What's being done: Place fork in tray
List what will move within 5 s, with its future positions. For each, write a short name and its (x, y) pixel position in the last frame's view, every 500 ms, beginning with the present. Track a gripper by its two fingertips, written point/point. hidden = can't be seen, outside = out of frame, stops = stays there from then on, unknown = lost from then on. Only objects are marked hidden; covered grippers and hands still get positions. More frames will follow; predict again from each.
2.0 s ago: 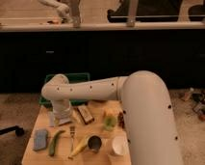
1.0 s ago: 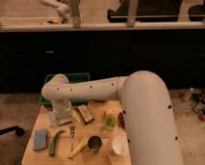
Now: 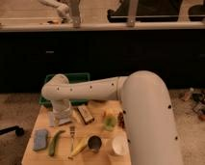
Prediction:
robot's right gripper: (79, 126)/(56, 131) (79, 126)/(56, 131) (79, 126)/(56, 131) (79, 126)/(56, 131) (79, 126)/(56, 131) (79, 126)/(56, 131) (79, 126)/(56, 131) (79, 126)/(56, 131) (79, 126)/(56, 131) (82, 125)/(59, 129) (83, 125)/(61, 129)

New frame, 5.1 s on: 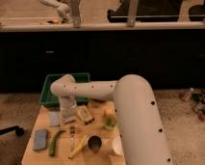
metal fork: (72, 140) (72, 140) (72, 140) (72, 140) (72, 140) (71, 139) (70, 138) (68, 137) (66, 131) (64, 123) (62, 112)
robot's right gripper: (84, 125)/(62, 130) (84, 127)/(63, 131) (84, 127)/(62, 132) (84, 127)/(63, 132) (81, 128)/(66, 132) (75, 129)/(72, 130) (74, 130)/(73, 130) (73, 128)/(71, 128) (70, 123)/(69, 124) (68, 114)/(67, 114) (66, 105)/(64, 105)

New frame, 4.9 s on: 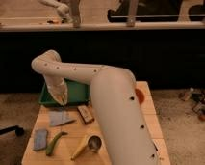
metal fork: (62, 114) (61, 105) (59, 97) (58, 90) (58, 84) (58, 79) (58, 79) (58, 79) hidden hidden hidden
robot's right gripper: (66, 106)/(65, 107) (64, 99)/(63, 99) (63, 92)/(62, 93) (62, 86)/(60, 87) (61, 82)/(60, 82) (61, 77)/(60, 78) (62, 76)/(61, 76) (61, 77)/(60, 78) (66, 82)/(64, 82) (66, 82)/(64, 82) (68, 86)/(67, 87)

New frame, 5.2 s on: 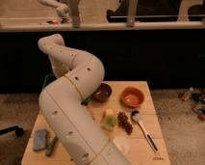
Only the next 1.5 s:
robot's right gripper: (70, 88)/(69, 89) (71, 91)/(69, 91) (77, 89)/(64, 93) (80, 88)/(60, 93)

